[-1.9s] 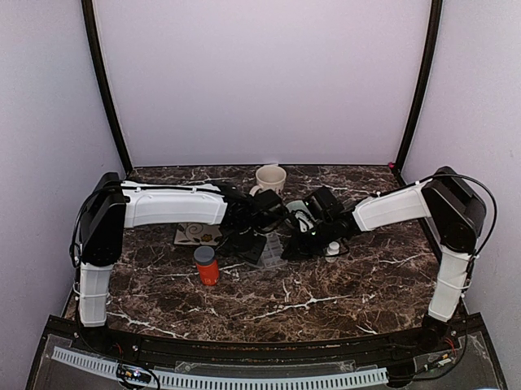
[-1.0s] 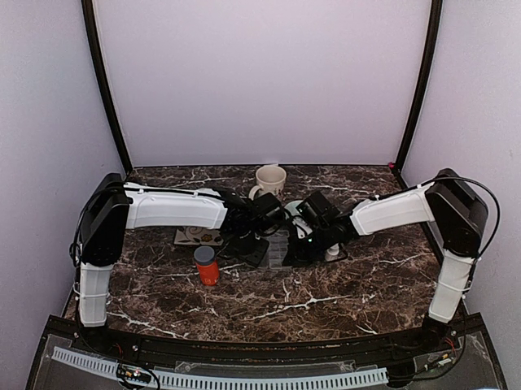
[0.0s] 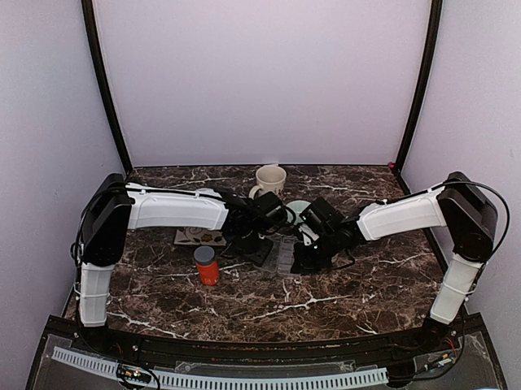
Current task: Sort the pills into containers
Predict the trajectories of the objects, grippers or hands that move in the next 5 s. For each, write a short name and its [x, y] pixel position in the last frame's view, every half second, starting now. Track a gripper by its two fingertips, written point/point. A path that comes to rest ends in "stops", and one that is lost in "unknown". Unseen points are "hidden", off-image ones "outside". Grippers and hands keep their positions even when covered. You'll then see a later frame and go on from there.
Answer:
robot's left gripper: [247, 252]/[262, 260] [245, 259]/[260, 267] [245, 259]/[260, 267] [244, 257]/[259, 265] [243, 251]/[259, 259] [246, 238]/[264, 246] [214, 209]/[236, 215] [165, 181]/[203, 184] [154, 192]/[189, 191] [144, 216]/[175, 211] [138, 226]/[169, 220]
robot's right gripper: [293, 271]/[293, 271] [292, 272]/[293, 272] [291, 271]/[295, 271] [289, 262]/[297, 262] [288, 256]/[296, 256] [288, 255]/[296, 255] [287, 237]/[302, 234] [268, 160]/[290, 155] [232, 166]/[261, 156] [198, 226]/[222, 207] [195, 243]/[220, 223]

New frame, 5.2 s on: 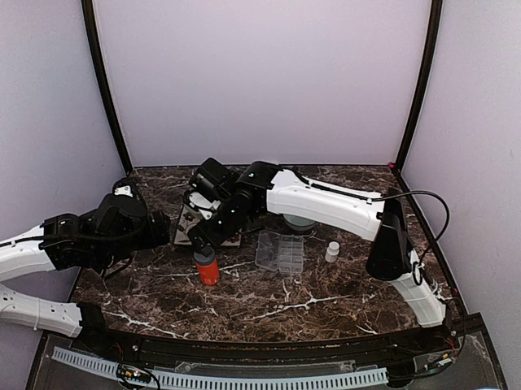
orange pill bottle: [207, 267] [207, 267] [207, 267] [207, 267] [209, 267] [236, 246] [262, 215] [268, 209] [266, 208] [260, 201] [258, 199]
grey bottle cap: [204, 255] [204, 255] [204, 255] hidden hidden hidden [284, 193] [283, 196] [283, 195] [280, 191] [279, 189]
robot's left gripper: [138, 226]/[169, 219] [138, 229]/[168, 222] [136, 230]/[167, 222] [136, 230]/[167, 222] [137, 232]/[169, 225] [172, 222]/[202, 217] [223, 208]/[238, 202] [254, 216]/[256, 207] [259, 210]/[254, 200] stops
robot's right gripper: [196, 249]/[222, 229] [192, 258]/[218, 238] [193, 264]/[216, 245] [195, 269]/[214, 253] [200, 264]/[214, 254] [240, 214]/[255, 208] [269, 201]/[282, 201] [274, 196]/[283, 200] [274, 192]/[281, 198] [272, 186]/[277, 194] [269, 184]/[274, 192]

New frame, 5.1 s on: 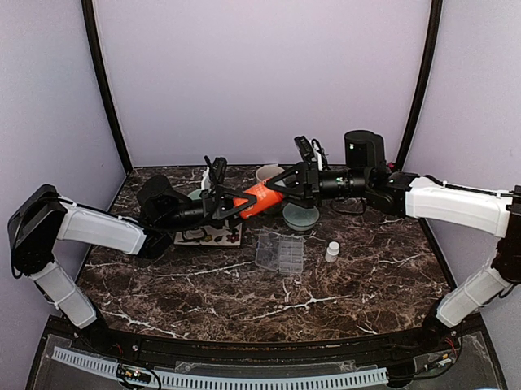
orange pill bottle: [257, 199] [256, 198] [256, 197] [254, 199] [250, 201] [246, 202] [246, 203] [246, 204] [247, 199] [245, 179] [242, 179]
grey bottle cap: [278, 188] [278, 188] [278, 188] [277, 191] [273, 194] [270, 198] [271, 199] [271, 200] [272, 195] [270, 173] [269, 173]
robot's left gripper: [259, 207]/[255, 199] [256, 200]/[254, 193] [256, 201]/[254, 196] [253, 202]/[252, 197] [246, 202]/[245, 198] [244, 208]/[242, 204] [244, 208]/[243, 205] [245, 208]/[243, 204] [247, 204]/[244, 199] [248, 186]/[240, 177] [246, 188]/[235, 177]
robot's right gripper: [269, 184]/[274, 192] [269, 182]/[274, 191] [269, 184]/[274, 192] [268, 186]/[276, 197] [268, 186]/[277, 196] [269, 190]/[277, 198] [268, 193]/[275, 201] [267, 197]/[272, 203] [268, 194]/[273, 197] [266, 178]/[272, 170] [263, 186]/[270, 170]

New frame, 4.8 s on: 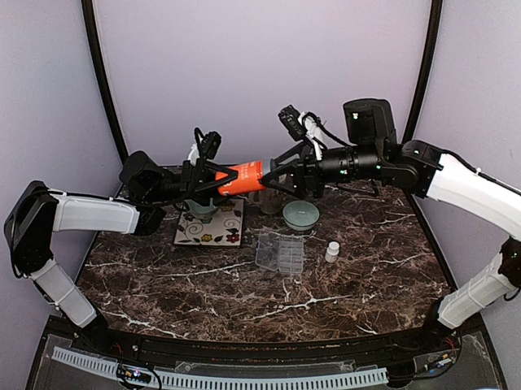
orange pill bottle: [242, 179] [243, 180] [242, 181] [243, 186] [244, 193] [246, 193] [247, 188] [253, 182] [254, 177] stops
grey bottle cap: [269, 172] [269, 173] [269, 176] [269, 183] [270, 190] [272, 190] [274, 185] [279, 180] [280, 174] stops
robot's left gripper: [246, 186]/[236, 176] [246, 188]/[236, 177] [245, 187]/[235, 178] [242, 189]/[238, 185] [242, 198]/[241, 197] [243, 193]/[242, 193] [246, 191]/[246, 190] [251, 190]/[249, 186] [255, 182]/[250, 172] stops
robot's right gripper: [263, 181]/[270, 168] [262, 190]/[272, 169] [265, 204]/[278, 179] [284, 176]/[294, 177] [275, 168]/[281, 186] [273, 173]/[279, 193] [269, 177]/[274, 192] [274, 177]/[278, 186] [278, 173]/[283, 166] [279, 180]/[286, 167] [281, 189]/[294, 169]

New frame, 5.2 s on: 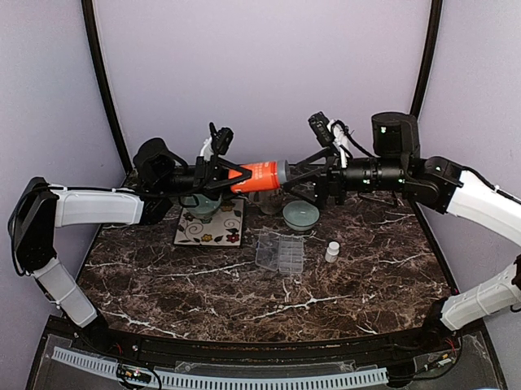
orange pill bottle: [256, 177] [256, 177] [255, 178] [256, 179] [256, 177] [258, 171] [261, 169] [258, 161] [257, 174] [254, 199] [263, 223]
grey bottle cap: [282, 173] [282, 174] [282, 175] [282, 177] [283, 175] [286, 169] [289, 165] [295, 162] [303, 165] [318, 177] [329, 179]
robot's left gripper: [256, 183]/[249, 175] [256, 182]/[251, 178] [253, 181]/[250, 179] [253, 183]/[251, 182] [254, 179]/[253, 178] [257, 175]/[254, 172] [261, 175]/[255, 166] [255, 168]/[248, 159] [254, 180]/[248, 172] [251, 205]/[246, 198] [259, 227]/[256, 221]
robot's right gripper: [285, 187]/[297, 168] [291, 163]/[302, 169] [282, 155]/[288, 174] [279, 161]/[285, 178] [278, 167]/[283, 182] [279, 165]/[284, 172] [287, 170]/[292, 162] [292, 169]/[298, 160] [298, 170]/[305, 163] [311, 181]/[320, 176] [323, 183]/[334, 179]

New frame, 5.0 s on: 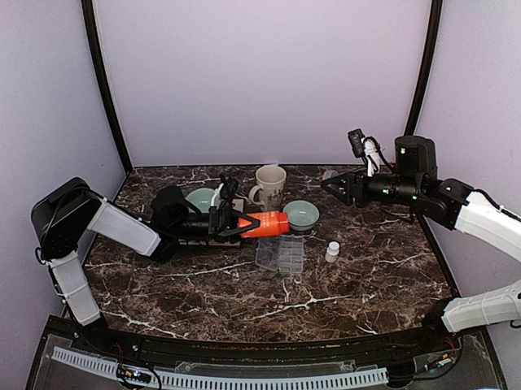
orange pill bottle: [263, 224] [266, 238] [267, 246] [267, 253] [267, 255] [268, 255] [268, 256] [268, 256] [268, 255] [267, 256] [269, 249]
grey bottle cap: [330, 180] [334, 182] [338, 183] stops
robot's left gripper: [259, 228]/[257, 223] [262, 244]/[262, 239] [262, 250]/[263, 246] [261, 256]/[263, 253] [260, 259]/[264, 256] [261, 258]/[265, 255] [262, 258]/[266, 256] [261, 258]/[266, 256] [261, 257]/[267, 255] [260, 258]/[266, 256] [262, 251]/[268, 249]
robot's right gripper: [324, 183]/[334, 179] [328, 185]/[339, 182] [332, 185]/[343, 182] stops

